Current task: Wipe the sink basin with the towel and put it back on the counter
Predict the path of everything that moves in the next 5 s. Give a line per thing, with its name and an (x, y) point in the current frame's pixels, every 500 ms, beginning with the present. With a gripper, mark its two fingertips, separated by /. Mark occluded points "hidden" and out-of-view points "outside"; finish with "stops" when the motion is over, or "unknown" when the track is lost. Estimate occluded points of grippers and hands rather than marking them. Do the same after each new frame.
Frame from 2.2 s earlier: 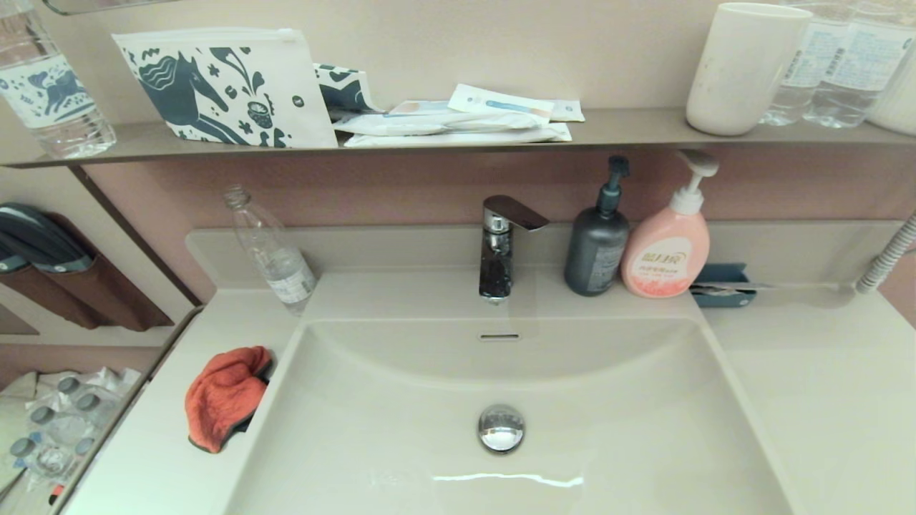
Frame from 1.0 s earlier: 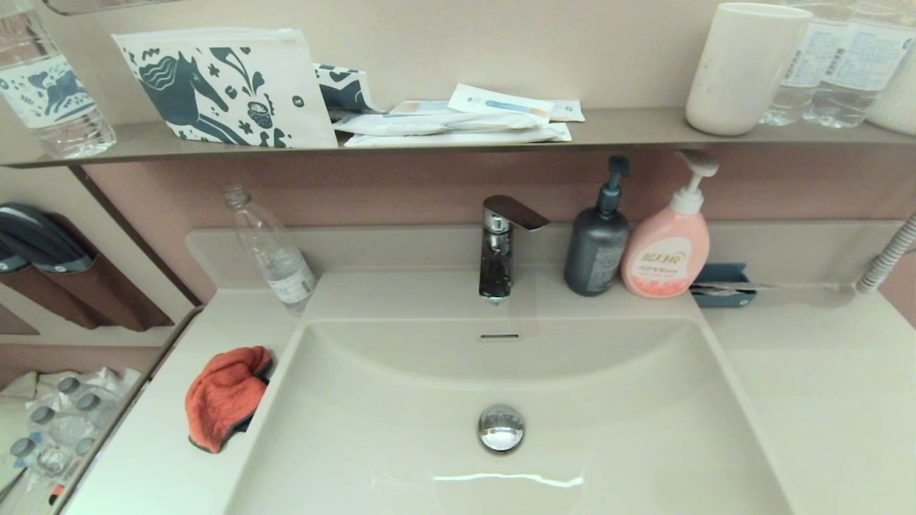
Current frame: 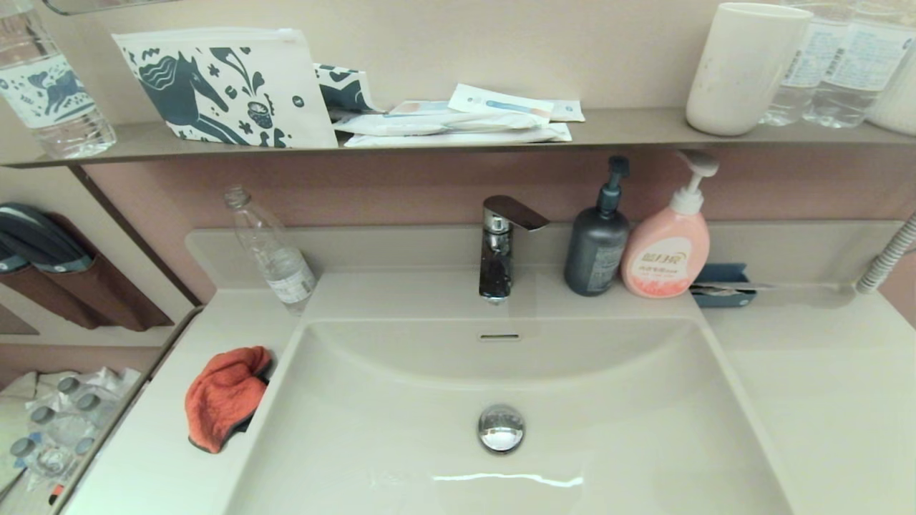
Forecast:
robot's right gripper: outside (826, 357)/(827, 356) (641, 288)/(642, 287) (548, 262)/(549, 262) (515, 246)/(516, 245) (516, 231)/(517, 231) (508, 213)/(509, 212) (505, 196)/(507, 195) (504, 189)/(506, 189) (506, 209)/(507, 208) (502, 182)/(503, 182)

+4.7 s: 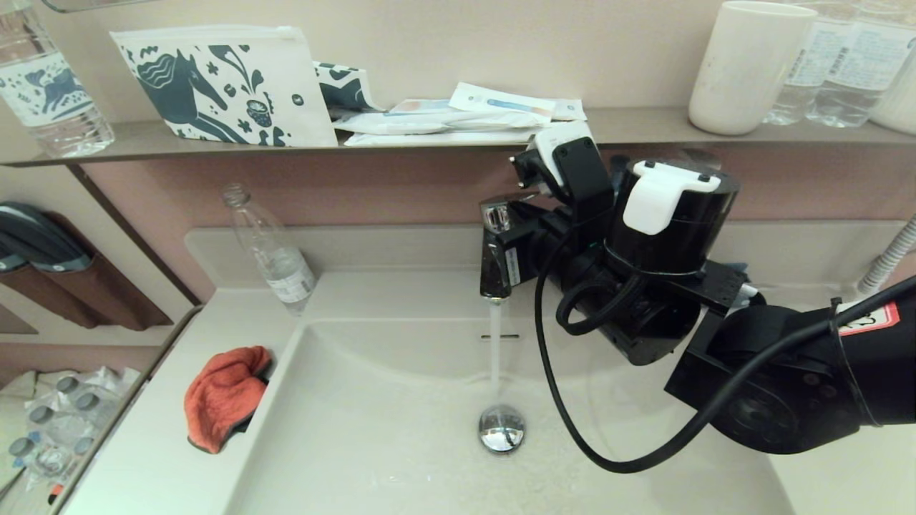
robot's right gripper: (501, 197)/(503, 196) (502, 165)/(503, 164) (496, 171)/(498, 170) (505, 194)/(506, 193) (521, 211)/(522, 211) (549, 231)/(550, 230) (605, 213)/(606, 212) (816, 237)/(818, 236) outside outside outside

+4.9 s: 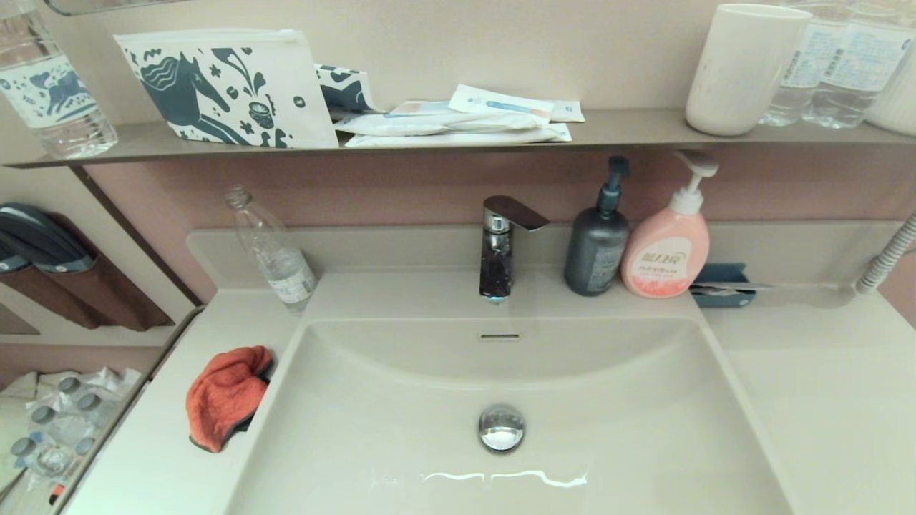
robot's left gripper: outside outside outside outside outside outside outside outside (118, 465)/(120, 465) (187, 437)/(189, 437) (186, 391)/(214, 396)

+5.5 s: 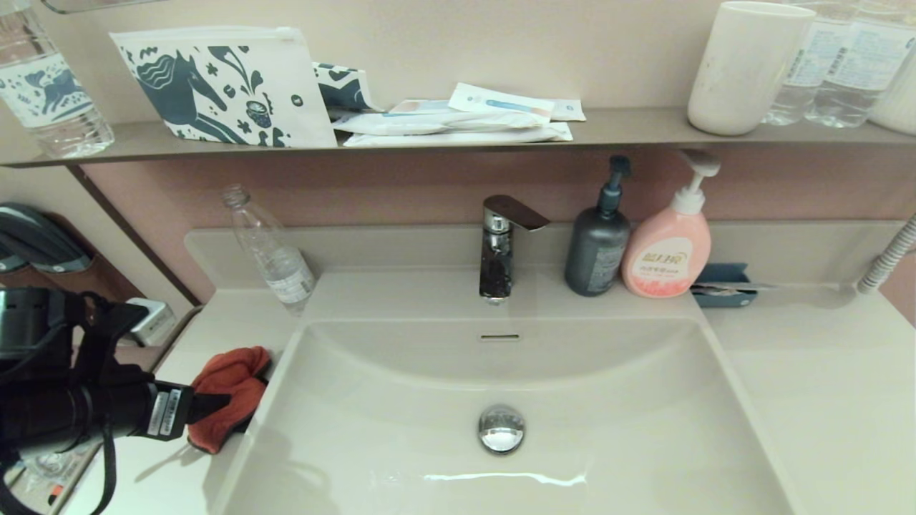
red towel: (228, 396) (228, 396) (228, 396) (227, 395) (222, 387) (205, 387) (180, 389) (186, 384) (267, 383) (346, 419) (366, 466)
robot's left gripper: (167, 390)/(227, 401) (160, 393)/(228, 406) (169, 388)/(236, 398) (193, 390)/(240, 397) (213, 376)/(215, 376) (190, 374)/(192, 374) (145, 376)/(148, 376) (155, 361)/(158, 361) (248, 348)/(250, 348) (341, 381)/(344, 381) (346, 458)/(349, 458)

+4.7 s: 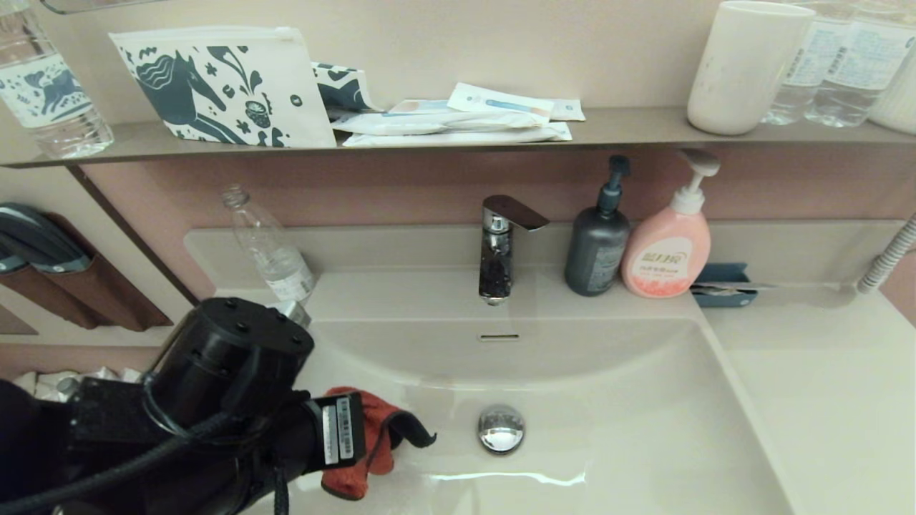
red towel: (366, 438) (366, 481) (372, 464) (377, 443) (387, 426) (409, 419) (437, 415) (454, 411) (465, 407) (481, 402) (496, 401)
robot's left gripper: (352, 409)/(355, 409) (344, 471)/(346, 471) (356, 477)/(359, 477) (361, 426)/(363, 426) (371, 400)/(373, 400) (397, 390)/(399, 390) (431, 387)/(433, 387) (459, 382)/(461, 382) (482, 377)/(484, 377) (507, 377)/(509, 377) (529, 382)/(531, 382)

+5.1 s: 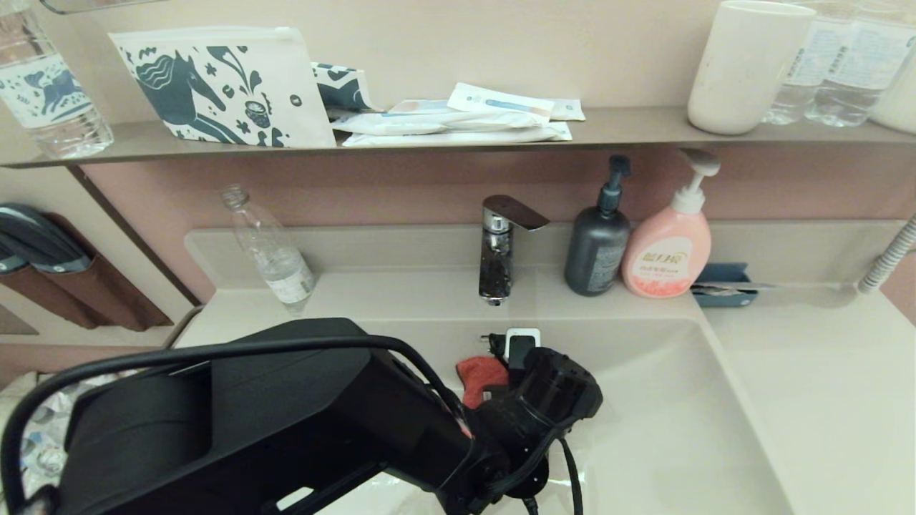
red towel: (498, 401) (509, 405) (515, 416) (514, 439) (500, 456) (484, 463) (469, 459) (465, 446) (471, 434) (480, 423) (490, 415)
robot's left gripper: (532, 385)/(534, 385) (534, 423)/(536, 423) (519, 462)/(521, 462) (493, 486)/(495, 487) (456, 499)/(458, 500) (423, 486)/(425, 487) (418, 451)/(420, 452) (426, 415)/(427, 416) (444, 391)/(446, 392) (473, 385)/(475, 386) (496, 382)/(497, 383)

